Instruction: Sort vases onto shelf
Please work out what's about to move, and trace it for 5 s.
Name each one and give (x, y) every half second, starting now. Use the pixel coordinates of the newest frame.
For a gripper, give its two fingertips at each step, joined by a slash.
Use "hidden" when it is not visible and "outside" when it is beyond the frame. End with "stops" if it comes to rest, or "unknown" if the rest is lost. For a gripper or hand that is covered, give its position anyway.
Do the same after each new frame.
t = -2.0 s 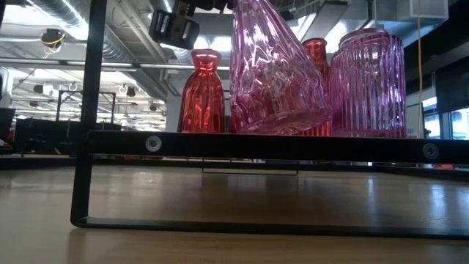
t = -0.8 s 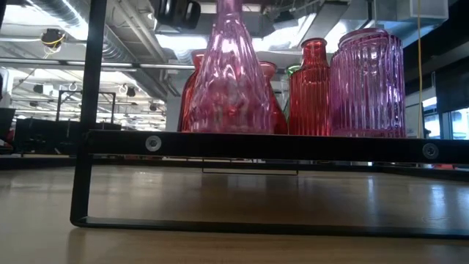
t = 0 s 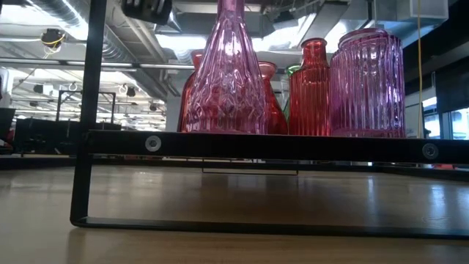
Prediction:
tall pink conical vase: (227, 70) (227, 70) (241, 70) (250, 70) (260, 70) (272, 70) stops
robot's left gripper: outside (173, 42)/(173, 42) (209, 74)/(209, 74) (231, 50)/(231, 50) (237, 37)/(237, 37) (250, 23)/(250, 23) (222, 27)/(222, 27) outside outside outside outside

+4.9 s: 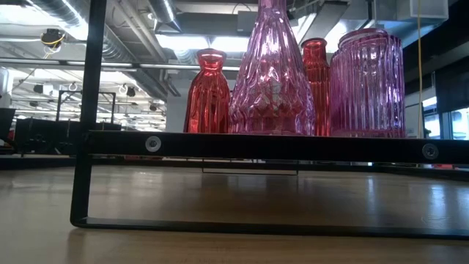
clear glass vase: hidden hidden hidden hidden hidden hidden hidden hidden hidden (142, 104) (179, 95)
robot's left gripper: outside outside outside outside outside outside outside outside outside (129, 83)/(131, 82) (169, 73)/(170, 72)

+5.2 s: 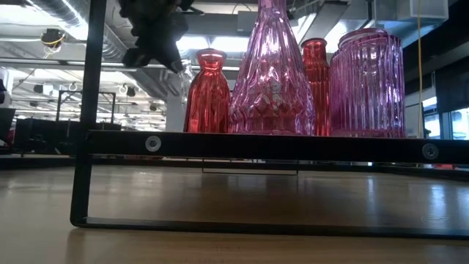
robot's left gripper: (179, 71)/(180, 70) (183, 80)/(184, 79) (204, 89)/(205, 88) (209, 88)/(210, 87) (205, 90)/(206, 89) (203, 93)/(209, 89) (204, 93)/(211, 88) (201, 95)/(208, 92) (211, 95)/(218, 91) (210, 100)/(218, 97) (211, 101)/(219, 97)

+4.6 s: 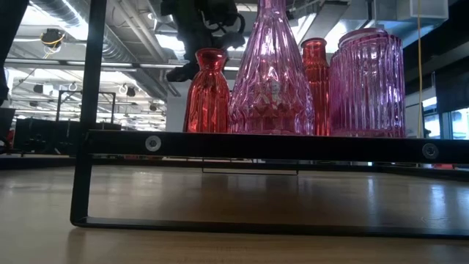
robot's left gripper: (212, 101)/(219, 98) (212, 101)/(219, 97) (209, 101)/(216, 98) (209, 100)/(217, 97) (210, 85)/(216, 82) (186, 56)/(191, 51) (154, 63)/(158, 56) (109, 85)/(110, 79) (104, 87)/(104, 82) (105, 87)/(105, 82) (99, 77)/(98, 70)

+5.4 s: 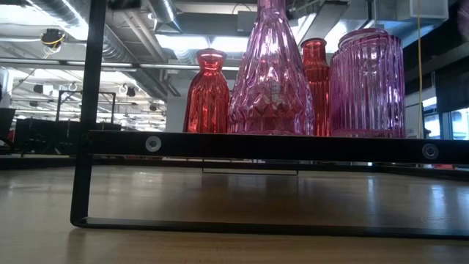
round pink vase: (468, 16) hidden hidden hidden hidden hidden hidden hidden hidden hidden (139, 4)
robot's left gripper: outside outside outside outside outside outside outside outside outside outside (170, 15)/(170, 0)

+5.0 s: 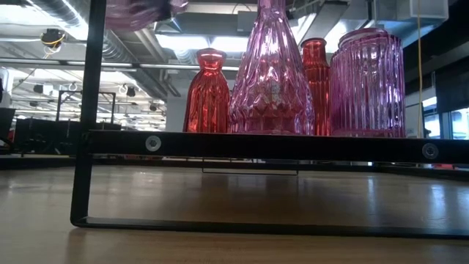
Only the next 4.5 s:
round pink vase: (139, 4) (149, 0) (143, 26) (171, 73) (182, 78) (172, 75) (177, 75) (180, 75) (181, 74) (184, 74)
robot's left gripper: (170, 15)/(170, 0) outside (171, 12)/outside (201, 51)/(203, 33) (212, 54)/(212, 37) (206, 53)/(203, 31) (214, 50)/(209, 27) (218, 55)/(212, 32) (225, 53)/(219, 23) (230, 45)/(222, 3)

